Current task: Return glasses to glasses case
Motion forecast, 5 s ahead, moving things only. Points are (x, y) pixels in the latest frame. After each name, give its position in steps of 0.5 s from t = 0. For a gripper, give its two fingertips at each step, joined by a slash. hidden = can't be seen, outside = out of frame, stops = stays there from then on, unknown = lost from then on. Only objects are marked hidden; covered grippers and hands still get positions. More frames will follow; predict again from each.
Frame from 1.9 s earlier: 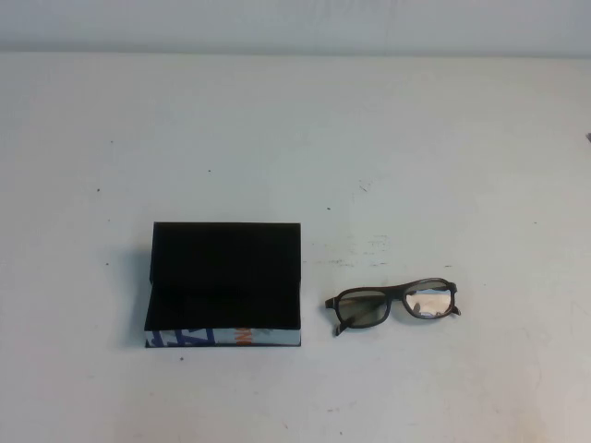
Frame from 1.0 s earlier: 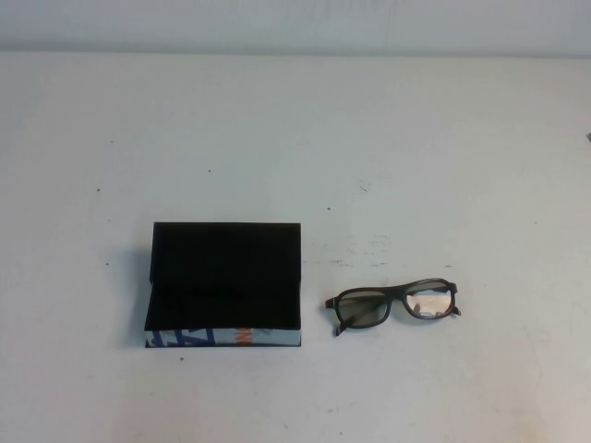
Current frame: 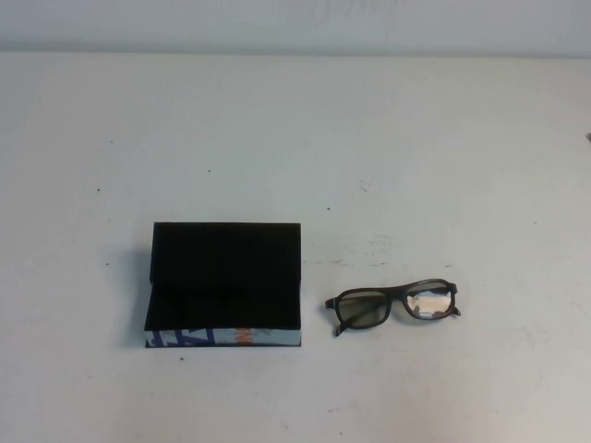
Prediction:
black-framed glasses: (393, 305) (393, 305) (393, 305) (393, 305) (395, 306) (396, 305) (397, 306) (398, 308) (399, 309) (397, 312) (360, 316)
robot's right gripper: outside (564, 366)/(565, 366) (440, 320)/(441, 317) (412, 311)/(405, 279) (396, 311)/(388, 281) (398, 318)/(391, 290) (405, 322)/(398, 298) (400, 318)/(394, 298) (400, 321)/(394, 302) (403, 318)/(402, 313) (349, 323)/(348, 317)

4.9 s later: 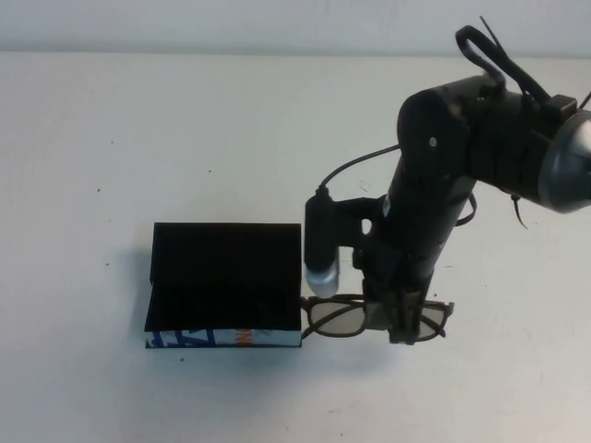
black-framed glasses: (377, 317) (294, 309) (228, 304) (226, 312) (232, 312) (233, 313) (233, 314) (232, 311) stops
robot's right gripper: (376, 324)/(376, 319) (246, 316)/(245, 310) (219, 309)/(218, 303) (221, 316)/(220, 311) (229, 310)/(228, 305) (231, 317)/(230, 312) (223, 304)/(223, 282) (263, 292)/(265, 284) (266, 285)/(266, 285) (262, 299)/(262, 299) (245, 281)/(245, 280)

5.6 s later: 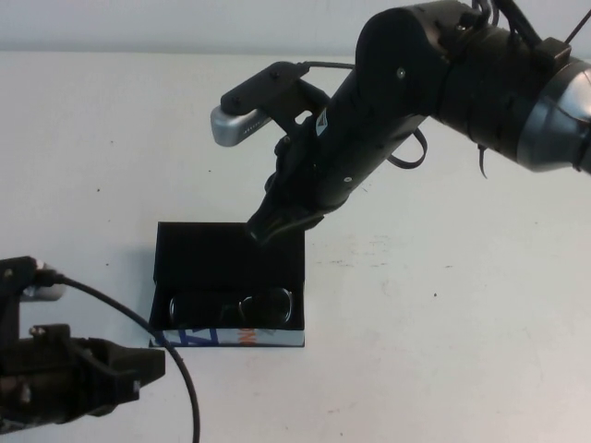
black-framed glasses: (231, 308) (233, 312) (234, 317) (234, 317) (234, 317) (234, 317) (234, 317) (232, 330) (231, 328) (229, 320) hidden
black glasses case with patterned side: (228, 285) (230, 289) (232, 294) (232, 294) (232, 294) (232, 294) (232, 294) (232, 304) (230, 304) (224, 308) (223, 314)
robot's left gripper: (165, 361)/(165, 361) (211, 371)/(211, 371) (211, 352)/(211, 352) (210, 361)/(210, 361) (210, 361)/(210, 361) (210, 361)/(210, 361) (210, 361)/(210, 361) (211, 362)/(211, 362) (211, 361)/(211, 361) (210, 361)/(210, 361) (205, 349)/(205, 349)
robot's right gripper: (275, 226)/(275, 226) (257, 199)/(257, 199) (254, 192)/(254, 192) (246, 196)/(246, 196) (246, 220)/(247, 220) (240, 200)/(240, 200) (240, 221)/(240, 221) (242, 239)/(242, 239) (217, 225)/(217, 225) (214, 275)/(214, 275) (237, 328)/(237, 328)

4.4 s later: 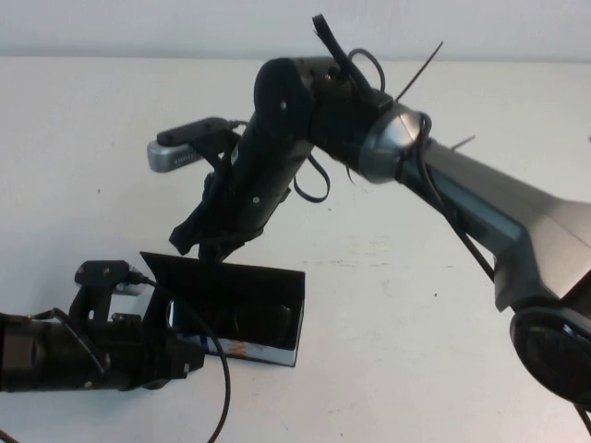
robot's left gripper: (210, 361)/(210, 361) (205, 347)/(205, 347) (201, 348)/(201, 348) (171, 265)/(171, 265) (31, 233)/(31, 233) outside outside outside outside stops
robot's right gripper: (209, 261)/(209, 261) (235, 328)/(236, 328) (243, 315)/(243, 315) (235, 252)/(235, 252) (341, 300)/(341, 300) outside (565, 430)/(565, 430) (574, 414)/(574, 413) outside outside outside

